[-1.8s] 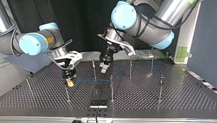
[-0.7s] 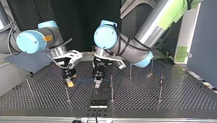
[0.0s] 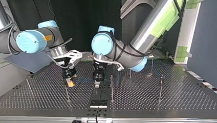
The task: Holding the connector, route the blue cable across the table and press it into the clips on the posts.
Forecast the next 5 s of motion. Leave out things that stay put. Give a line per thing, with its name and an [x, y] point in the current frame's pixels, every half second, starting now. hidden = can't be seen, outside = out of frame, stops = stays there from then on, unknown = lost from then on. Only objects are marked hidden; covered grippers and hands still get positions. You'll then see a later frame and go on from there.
robot's left gripper: [97, 85] [100, 76] [99, 68] [100, 58] [99, 55] [98, 59] [99, 60] [100, 64] [105, 71] [105, 70] [101, 66]
robot's right gripper: [74, 81] [75, 78] [76, 70] [76, 64] [81, 57] [80, 54] [79, 57] [77, 59] [74, 62] [72, 64] [70, 63]

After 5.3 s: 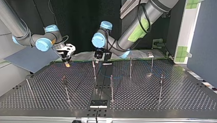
blue cable with connector: [120, 69] [120, 69] [119, 69] [119, 69] [119, 69] [119, 69] [119, 69] [119, 69] [117, 69] [113, 70] [112, 71]
robot's left gripper: [97, 60] [89, 56] [82, 53] [84, 59] [84, 58] [84, 63] [84, 64] [84, 64] [82, 66] [77, 70] [74, 75]
robot's right gripper: [70, 63] [68, 63] [66, 63] [66, 63] [66, 63] [66, 63] [67, 63] [66, 64] [62, 68] [53, 72] [47, 74]

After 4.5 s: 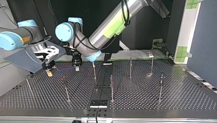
robot's left gripper: [77, 70] [74, 75] [74, 80] [74, 82] stops
robot's right gripper: [53, 72] [47, 74] [48, 76] [47, 80] stops

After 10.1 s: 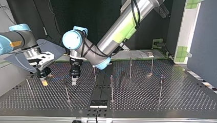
robot's left gripper: [74, 82] [74, 82] [74, 82] [76, 84] [77, 86] [78, 87] stops

